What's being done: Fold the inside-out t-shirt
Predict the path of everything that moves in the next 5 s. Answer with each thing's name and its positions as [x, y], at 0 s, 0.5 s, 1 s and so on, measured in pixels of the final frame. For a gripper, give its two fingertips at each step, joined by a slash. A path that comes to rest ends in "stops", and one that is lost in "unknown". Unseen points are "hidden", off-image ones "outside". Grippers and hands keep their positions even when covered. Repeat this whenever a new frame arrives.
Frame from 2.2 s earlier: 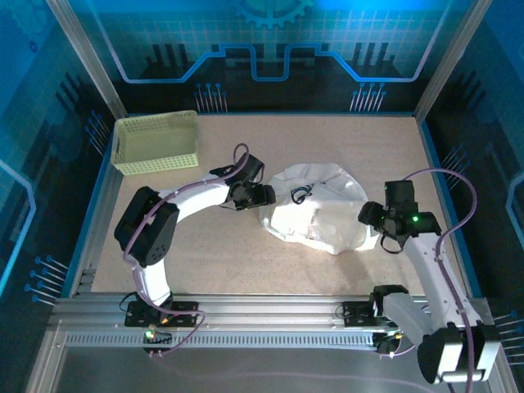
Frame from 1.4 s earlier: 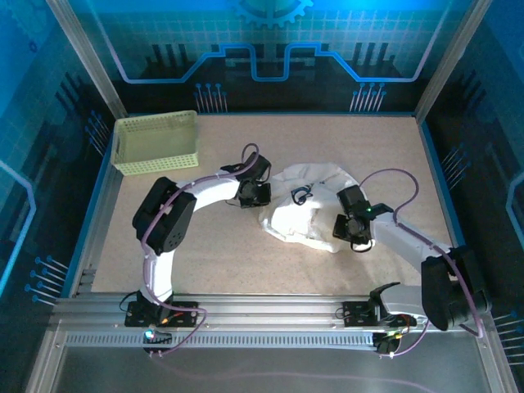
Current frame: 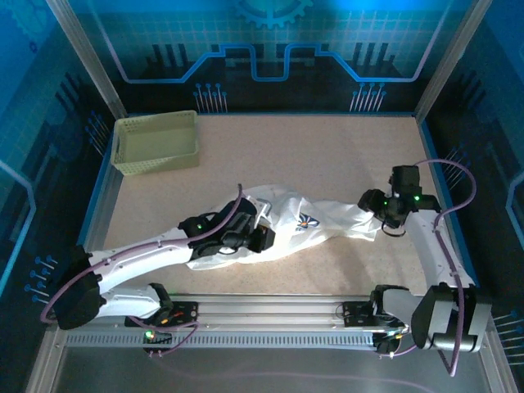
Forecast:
white t-shirt with flower print: [276, 226] [276, 226] [276, 223] [278, 218] [280, 213] [283, 207] stops
robot's left gripper: [268, 234]/[273, 236] [216, 202]/[236, 198] [227, 224]/[233, 222] [217, 155]/[217, 155] [214, 227]/[220, 225] [233, 203]/[250, 200] [238, 216]/[255, 214] [248, 218]/[248, 218] [242, 210]/[242, 210] [257, 222]/[257, 222] [257, 219]/[257, 219]
robot's right gripper: [364, 204]/[380, 214] [300, 193]/[322, 196] [289, 201]/[290, 201] [297, 138]/[297, 138] [326, 232]/[335, 233] [310, 196]/[329, 199] [273, 201]/[291, 202] [280, 196]/[281, 196] [323, 205]/[324, 205] [313, 213]/[333, 213] [271, 226]/[287, 222]

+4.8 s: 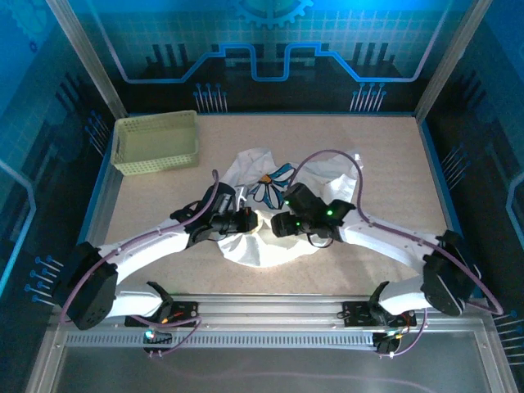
robot's left gripper: [257, 220]/[257, 220] [256, 218]/[257, 218] [253, 218]/[253, 218] [240, 196]/[246, 196] [234, 199]/[249, 202] [265, 210]/[273, 213] [272, 215]/[283, 220] [264, 206]/[277, 211] [273, 211]/[285, 216] [281, 212]/[281, 212] [273, 208]/[274, 208]
robot's right gripper: [277, 224]/[296, 219] [267, 227]/[279, 224] [279, 213]/[279, 213] [278, 206]/[279, 206] [282, 200]/[283, 200] [285, 200]/[286, 200] [286, 200]/[286, 199] [284, 204]/[284, 204] [284, 203]/[285, 203] [287, 201]/[287, 201] [285, 191]/[299, 189]

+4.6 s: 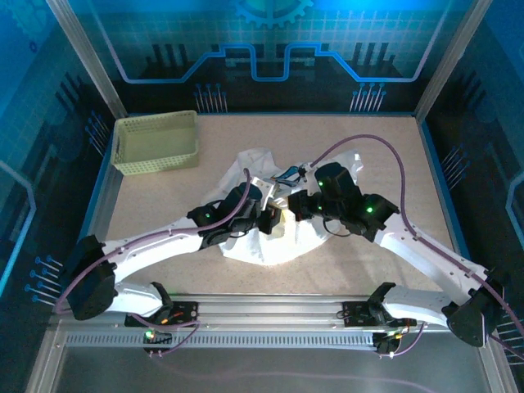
robot's left gripper: [280, 212]/[280, 212] [271, 204]/[271, 204] [266, 188]/[266, 188] [262, 190]/[262, 190] [258, 186]/[258, 186] [259, 187]/[260, 187] [260, 188]/[260, 188] [261, 187]/[262, 187] [259, 187]/[261, 187] [246, 195]/[255, 193] [261, 191]/[276, 201]
robot's right gripper: [289, 200]/[290, 200] [287, 190]/[303, 188] [275, 213]/[288, 207] [271, 202]/[273, 201] [277, 209]/[287, 204] [258, 215]/[265, 210] [261, 199]/[269, 196] [258, 198]/[264, 196] [265, 197]/[265, 196] [294, 195]/[295, 195] [285, 195]/[285, 194]

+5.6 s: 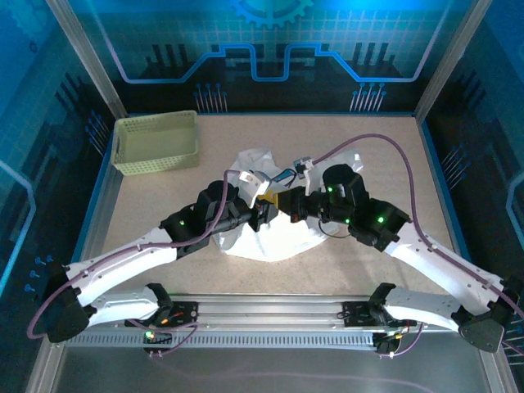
robot's left gripper: [275, 195]/[281, 200] [261, 194]/[262, 194] [257, 175]/[258, 175] [266, 180]/[266, 181] [282, 188]/[285, 189] [276, 187]/[284, 188] [255, 213]/[267, 215] [263, 210]/[273, 211] [271, 215]/[271, 215] [278, 220]/[279, 221] [274, 215]/[274, 215]
robot's right gripper: [275, 197]/[276, 197] [275, 197]/[289, 192] [272, 209]/[288, 200] [296, 197]/[297, 197] [273, 210]/[293, 201] [284, 196]/[285, 195] [301, 203]/[302, 203] [303, 206]/[304, 206] [315, 208]/[315, 208] [309, 202]/[325, 201] [305, 217]/[321, 210]

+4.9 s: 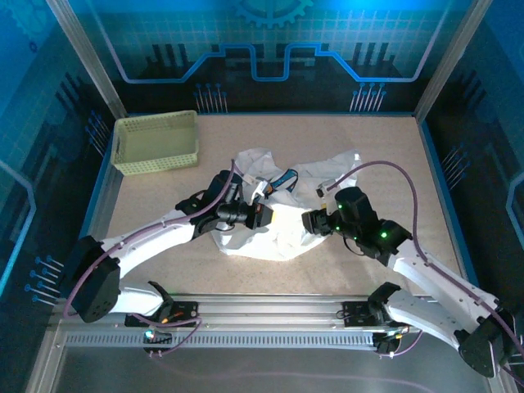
white t-shirt with flower print: [280, 205] [280, 205] [281, 204] [293, 203] [300, 203] [300, 204] [300, 204] [300, 204] [302, 205] [305, 206] [307, 207]
robot's left gripper: [274, 216]/[275, 216] [274, 216]/[274, 216] [269, 213]/[272, 214] [212, 200]/[229, 197] [212, 220]/[224, 217] [213, 217]/[223, 215] [212, 215]/[220, 212] [216, 215]/[216, 215] [193, 136]/[193, 136] [218, 158]/[218, 158] [215, 182]/[225, 176]
robot's right gripper: [306, 214]/[322, 207] [304, 213]/[318, 207] [316, 205]/[317, 205] [393, 192]/[394, 193] [395, 205]/[396, 206] [400, 210]/[400, 211] [399, 211]/[400, 211] [400, 212]/[400, 213] [447, 151]/[447, 152] [418, 175]/[419, 176] [410, 175]/[410, 176]

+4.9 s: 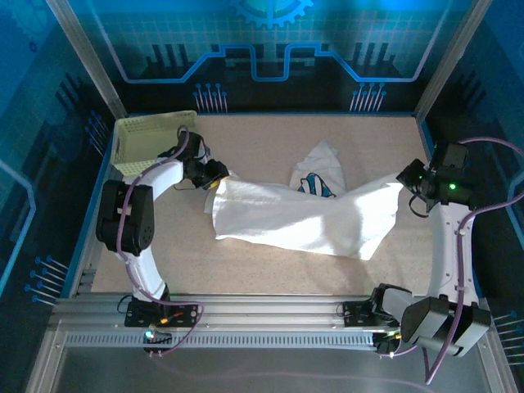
white t-shirt with flower print: [307, 207] [307, 207] [307, 207] [309, 203] [323, 186] [337, 170] [323, 200] [341, 178] [335, 188] [327, 153] [347, 103]
robot's left gripper: [218, 182]/[226, 177] [212, 196]/[223, 190] [218, 197]/[225, 194] [222, 195]/[222, 195] [177, 113]/[177, 113] [162, 110]/[162, 110] [207, 144]/[207, 144] [179, 125]/[179, 125] [175, 113]/[175, 113] [199, 92]/[199, 92] [184, 50]/[184, 50]
robot's right gripper: [410, 176]/[410, 177] [409, 174]/[410, 175] [409, 175]/[410, 175] [410, 176]/[410, 177] [483, 116]/[483, 117] outside [468, 105]/[468, 105] outside outside [478, 53]/[478, 53] [507, 19]/[508, 19]

